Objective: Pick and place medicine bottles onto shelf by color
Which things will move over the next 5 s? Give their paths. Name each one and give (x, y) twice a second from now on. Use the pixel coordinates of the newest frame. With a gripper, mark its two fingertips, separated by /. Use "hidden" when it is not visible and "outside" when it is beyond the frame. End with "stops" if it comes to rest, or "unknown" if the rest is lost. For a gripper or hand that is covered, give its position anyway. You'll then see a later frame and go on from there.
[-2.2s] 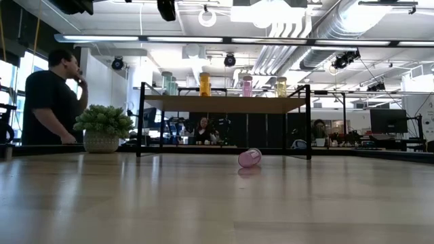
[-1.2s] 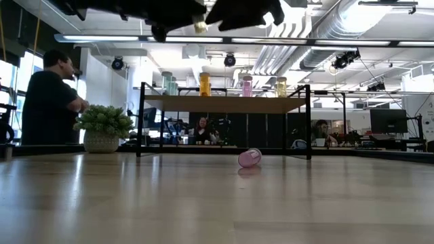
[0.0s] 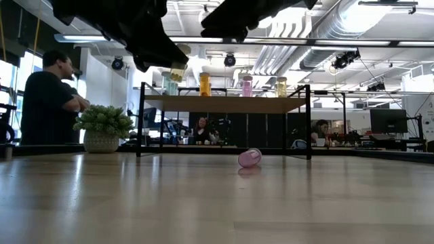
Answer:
yellow medicine bottle: (180, 63) (178, 60) (179, 60) (183, 55) (183, 55) (183, 55) (184, 54) (197, 50) (226, 40) (258, 42) (282, 58)
robot's left gripper: (187, 66)/(187, 62) (186, 64)/(186, 60) (186, 64)/(187, 59) (191, 56)/(191, 51) (191, 55)/(192, 51) (191, 56)/(192, 50) (192, 55)/(192, 51) (191, 58)/(193, 51) stops
robot's right gripper: (203, 25)/(202, 34) (187, 29)/(187, 39) (180, 36)/(182, 45) (180, 36)/(182, 45) (181, 37)/(182, 44) (181, 38)/(182, 44) (181, 38)/(183, 44) (191, 38)/(192, 43) (219, 26)/(220, 31) (252, 29)/(252, 31) (281, 44)/(282, 46)

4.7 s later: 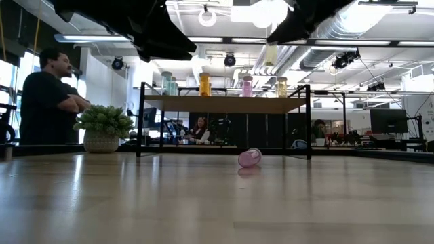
yellow medicine bottle: (271, 51) (289, 62) (296, 81) (289, 75) (284, 83) (285, 84) stops
robot's right gripper: (266, 42)/(267, 44) (285, 53)/(286, 54) (291, 71)/(292, 72) (286, 65)/(287, 67) (280, 74)/(281, 75) (280, 76)/(282, 77) (280, 76)/(282, 76) (281, 78)/(283, 78) (282, 73)/(284, 74) (281, 77)/(283, 78) (282, 78)/(284, 79)

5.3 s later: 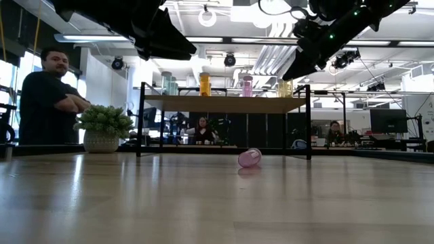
robot's left gripper: (191, 57)/(195, 52) (191, 57)/(195, 52) (191, 57)/(195, 52) (190, 58)/(195, 51) (180, 76)/(184, 70) (170, 81)/(172, 76) (146, 78)/(147, 76) (139, 61)/(140, 57) (137, 62)/(138, 58) (134, 66)/(135, 61) (134, 66)/(135, 61)
robot's right gripper: (283, 80)/(286, 80) (282, 78)/(285, 79) (276, 69)/(279, 71) (272, 51)/(274, 56) (276, 21)/(277, 33) outside (242, 22)/(251, 35) (250, 56)/(264, 67) (252, 93)/(274, 102) (236, 121)/(261, 128) (239, 147)/(264, 151)

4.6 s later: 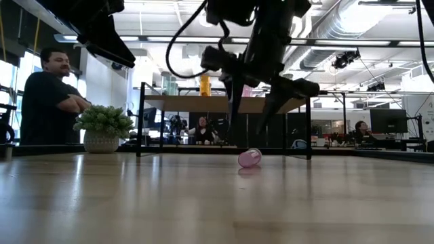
pink medicine bottle: (250, 158) (252, 158) (254, 158) (240, 136) (223, 109) (186, 41) hidden hidden hidden hidden hidden
robot's left gripper: (134, 66)/(135, 61) (134, 66)/(134, 61) (133, 67)/(133, 62) (133, 67)/(132, 61) (133, 67)/(131, 60) (142, 52)/(139, 41) outside outside outside outside outside
robot's right gripper: (234, 126)/(259, 133) (237, 152)/(262, 156) (242, 165)/(265, 168) (253, 167)/(261, 167) (230, 129)/(238, 132) (186, 53)/(191, 58) outside outside outside outside outside

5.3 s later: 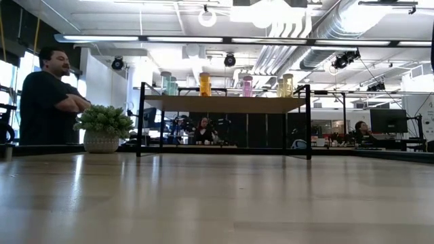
pink medicine bottle: hidden hidden hidden hidden (173, 11) (180, 22) (195, 28) (201, 30) stops
robot's left gripper: outside outside outside outside (178, 14)/(178, 9) (185, 25)/(186, 20) (203, 30)/(205, 25) (205, 34)/(208, 29) (205, 35)/(207, 31) stops
robot's right gripper: outside outside outside outside/(195, 1) outside/(207, 6) outside/(202, 0) outside/(204, 5) (204, 5)/(201, 16) (201, 16)/(199, 26) (200, 18)/(197, 28) (200, 20)/(197, 29)

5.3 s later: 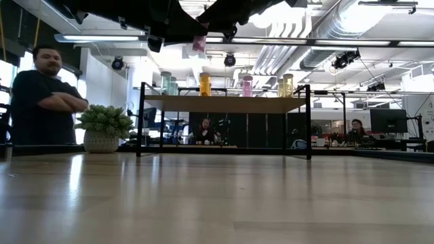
pink medicine bottle: (201, 34) (206, 36) (212, 37) (233, 51) (250, 64) (249, 74) (249, 81) (248, 86) stops
robot's left gripper: (204, 37)/(207, 33) (204, 37)/(207, 33) (201, 41)/(208, 32) (200, 43)/(207, 34) stops
robot's right gripper: (199, 21)/(198, 28) (200, 22)/(199, 29) (208, 24)/(207, 30) (237, 7)/(236, 12) (247, 57)/(248, 60) (247, 67)/(247, 70) (245, 70)/(246, 72) (245, 78)/(246, 80) stops

